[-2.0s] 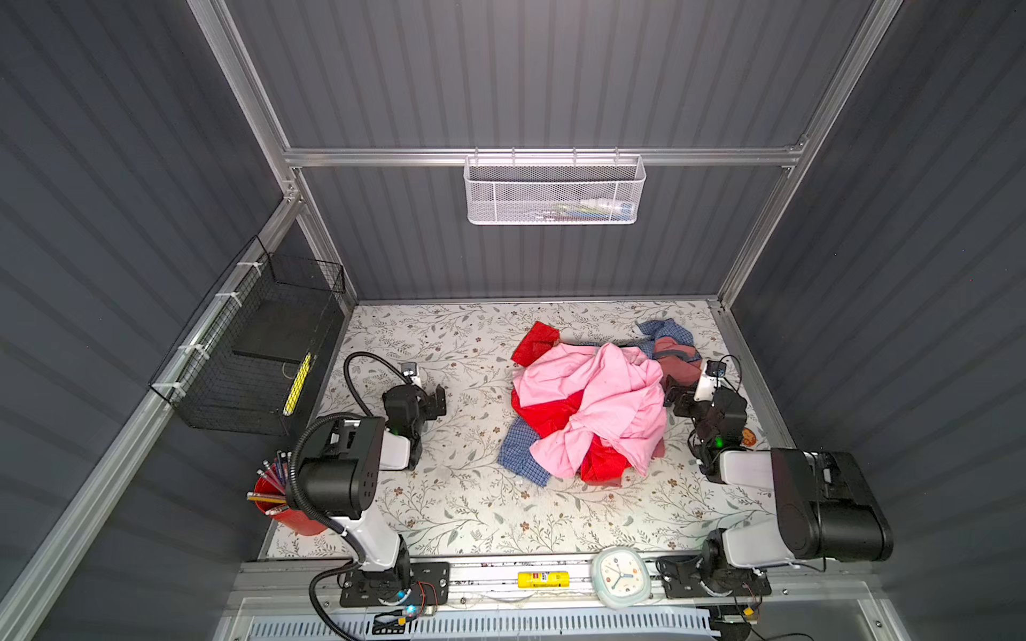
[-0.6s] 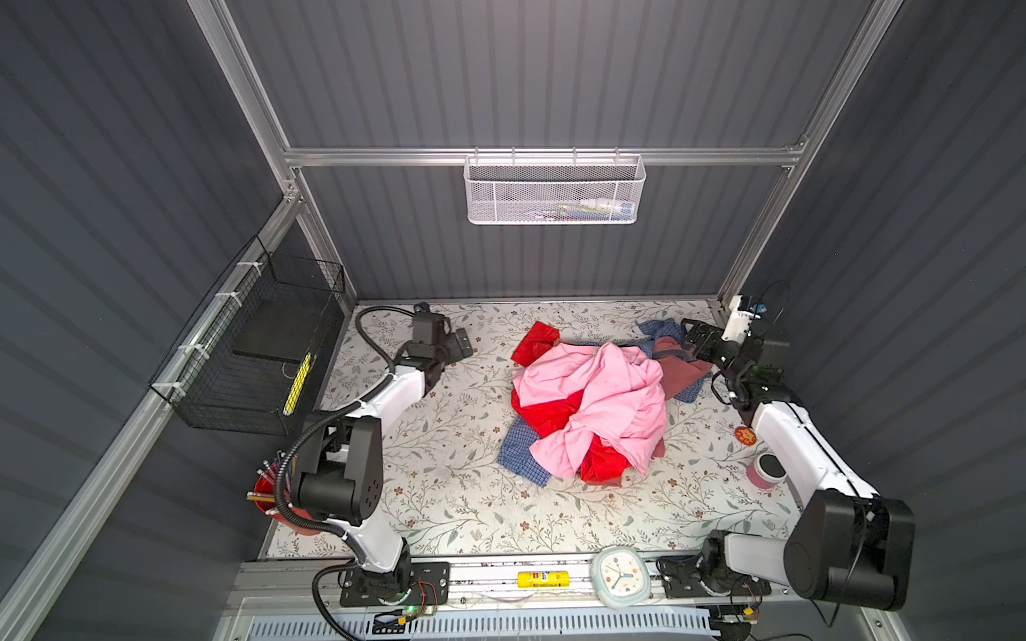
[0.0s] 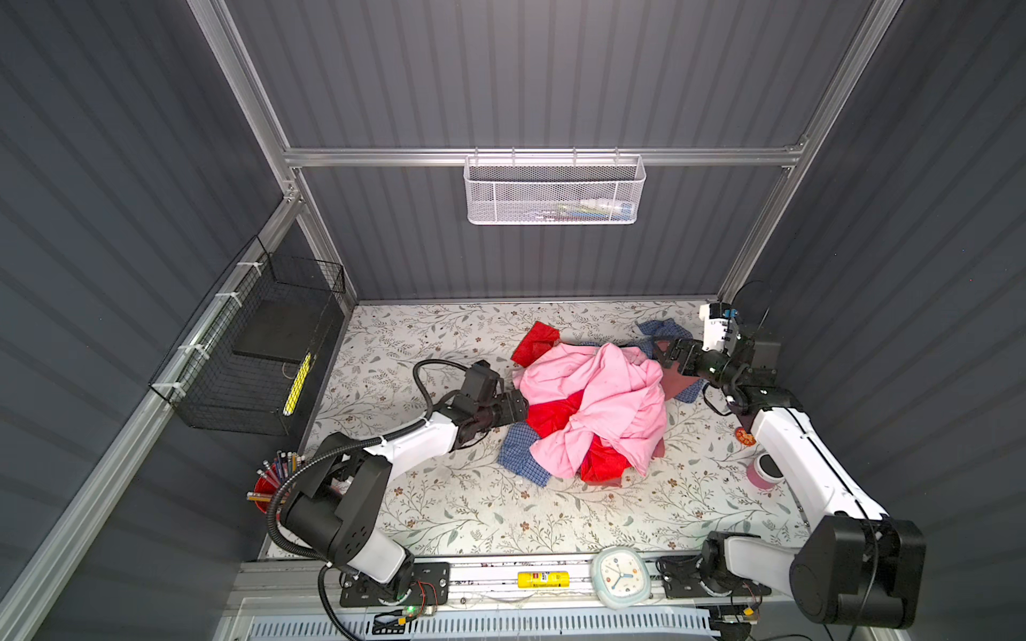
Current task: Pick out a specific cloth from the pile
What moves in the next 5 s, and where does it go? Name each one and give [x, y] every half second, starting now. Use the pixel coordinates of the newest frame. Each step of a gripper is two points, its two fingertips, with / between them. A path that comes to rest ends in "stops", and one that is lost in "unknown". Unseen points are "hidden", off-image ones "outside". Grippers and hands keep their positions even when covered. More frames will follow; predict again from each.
red cloth: [567, 409] [569, 408] [572, 406] [575, 402] [579, 388] [579, 379] [579, 361] [570, 348] [555, 340] [518, 333] [459, 320]
robot's left gripper: [495, 412]/[526, 403] [527, 416]/[546, 411] [538, 414]/[543, 413] [557, 379]/[558, 379] [584, 349]/[585, 350] [588, 347]/[589, 347] [589, 317]/[590, 317] [575, 288]/[576, 288] [552, 236]/[554, 237] [503, 206]/[504, 207] [440, 211]/[441, 212]
robot's right gripper: [653, 339]/[682, 340] [652, 344]/[681, 343] [652, 349]/[681, 348] [652, 355]/[680, 355] [651, 359]/[679, 359] [639, 369]/[664, 369] [638, 375]/[665, 377] [643, 379]/[672, 383] [647, 381]/[678, 387] [649, 381]/[681, 387] [654, 376]/[689, 381]

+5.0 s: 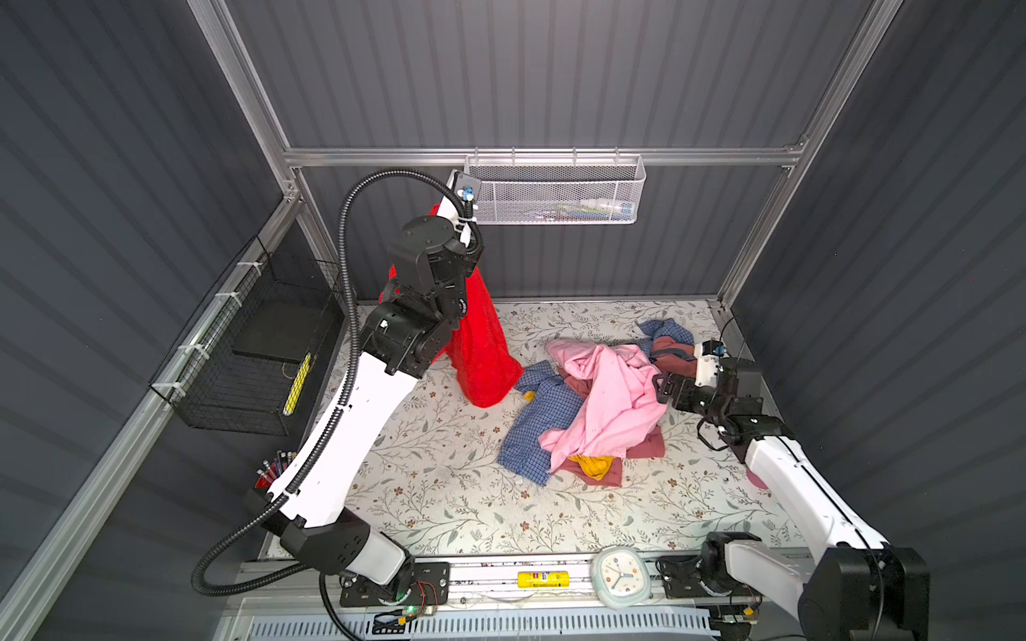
red cloth: [459, 320] [415, 345] [434, 366] [444, 375] [443, 374] [443, 373] [443, 373] [443, 373] [444, 375] [434, 378] [433, 364]
robot's left gripper: [440, 211]/[441, 212] [379, 245]/[380, 245] [439, 281]/[440, 281] [443, 328]/[444, 328] [423, 361]/[423, 360] [397, 389]/[429, 379] [388, 354]/[429, 347] [437, 362]/[474, 367] [445, 382]/[479, 386] [456, 383]/[460, 383] [447, 366]/[451, 367]

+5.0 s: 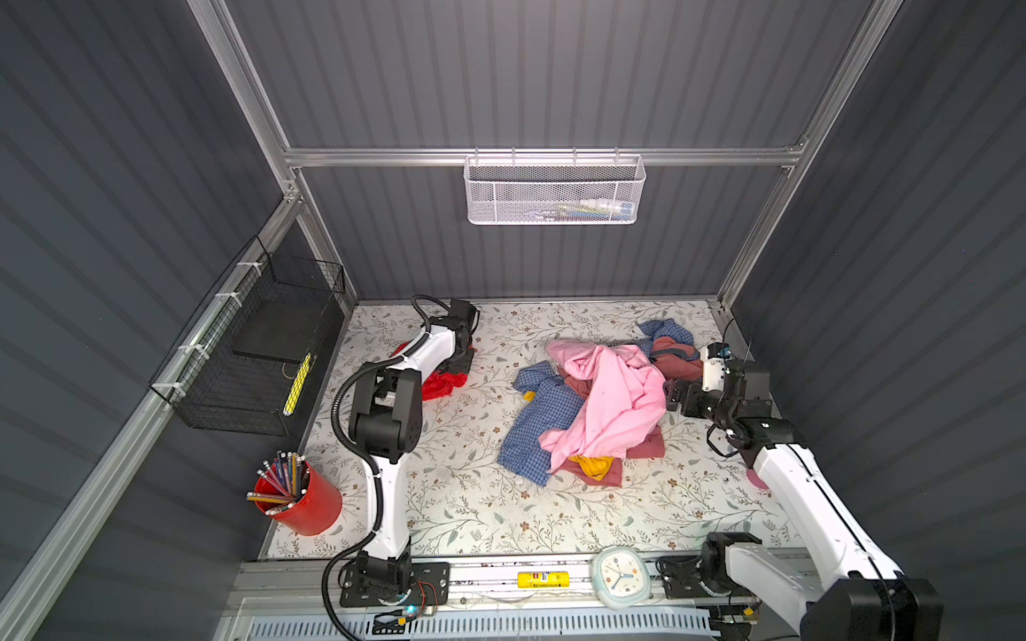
red cloth: [433, 364] [436, 341] stops
robot's left gripper: [447, 366]/[451, 367] [450, 343]/[454, 345] [449, 349]/[452, 352] [433, 343]/[460, 357] [423, 345]/[458, 355] [411, 364]/[450, 361] [388, 389]/[429, 378] [369, 409]/[409, 391] [365, 414]/[406, 396] [390, 402]/[423, 396] [397, 389]/[434, 386]

